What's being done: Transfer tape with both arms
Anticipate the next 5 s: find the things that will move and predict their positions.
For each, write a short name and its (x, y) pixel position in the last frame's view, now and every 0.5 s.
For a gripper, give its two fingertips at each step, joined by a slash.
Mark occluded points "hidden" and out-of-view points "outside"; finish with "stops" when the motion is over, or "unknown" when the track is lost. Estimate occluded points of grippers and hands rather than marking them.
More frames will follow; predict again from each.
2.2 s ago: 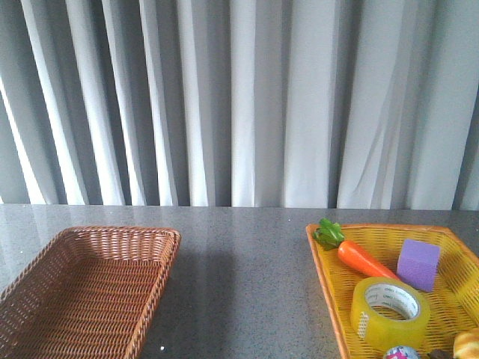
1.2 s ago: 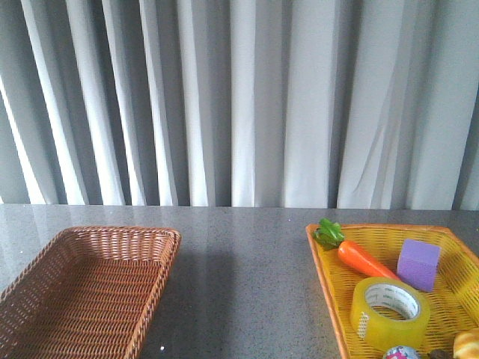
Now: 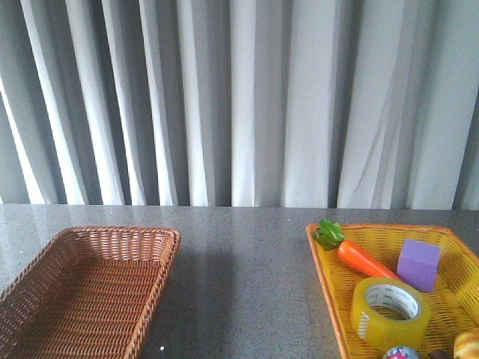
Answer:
yellow tape roll: (390, 313) (390, 313) (390, 313) (386, 292) (379, 257) (373, 222) (300, 257) (253, 302) (254, 320) stops
robot's left gripper: outside outside/(27, 255) (11, 302)/(49, 304) (9, 310)/(47, 312) (9, 311)/(46, 313) (9, 311)/(46, 313) (9, 312)/(46, 314) (9, 312)/(46, 314) (8, 312)/(46, 314) (9, 312)/(46, 314) (41, 304)/(76, 309)
robot's right gripper: outside (451, 247)/outside (411, 266)/(453, 268) (402, 305)/(438, 307) (408, 315)/(423, 315) (408, 262)/(421, 262) (286, 232)/(297, 228) (265, 309)/(275, 303) (249, 277)/(278, 264) (357, 141)/(395, 132) outside

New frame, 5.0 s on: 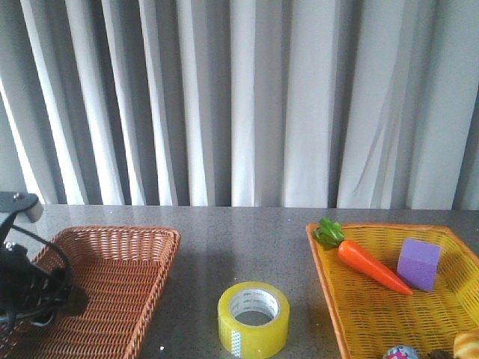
yellow tape roll: (254, 320) (254, 320) (254, 320) (254, 320) (253, 313) (244, 268) (163, 245) (75, 247) (83, 284) (86, 303) (86, 303)
robot's left gripper: (42, 303)/(76, 308) (117, 167)/(149, 174) (212, 270)/(239, 279) (222, 292)/(250, 301) (219, 314)/(240, 319) (222, 257)/(233, 260) (95, 175)/(107, 176) (50, 240)/(62, 240) (63, 298)/(74, 298) (63, 298)/(83, 298) (40, 226)/(69, 219)

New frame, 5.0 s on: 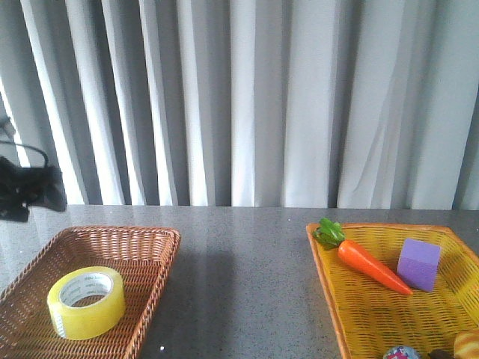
robot's left gripper: (38, 218)/(67, 211) outside outside outside outside outside outside stops

